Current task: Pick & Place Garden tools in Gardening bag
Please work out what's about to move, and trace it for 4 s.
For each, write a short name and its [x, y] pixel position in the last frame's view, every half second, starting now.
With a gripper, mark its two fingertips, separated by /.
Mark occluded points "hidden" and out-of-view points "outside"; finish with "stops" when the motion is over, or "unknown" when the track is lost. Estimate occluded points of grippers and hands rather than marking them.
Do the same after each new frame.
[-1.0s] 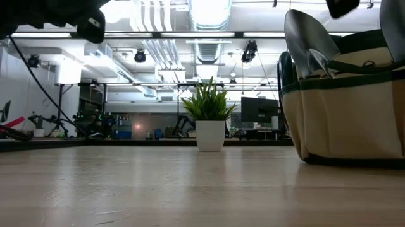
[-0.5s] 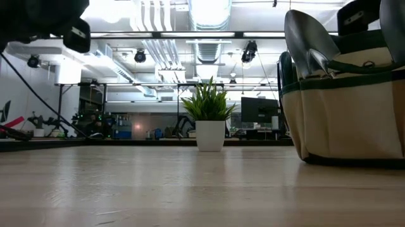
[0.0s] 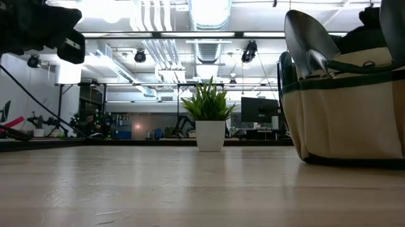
robot's left gripper: [79, 15]/[78, 15] [80, 25]/[78, 24] stops
robot's right gripper: [359, 19]/[359, 19] [358, 33]/[358, 33] stops

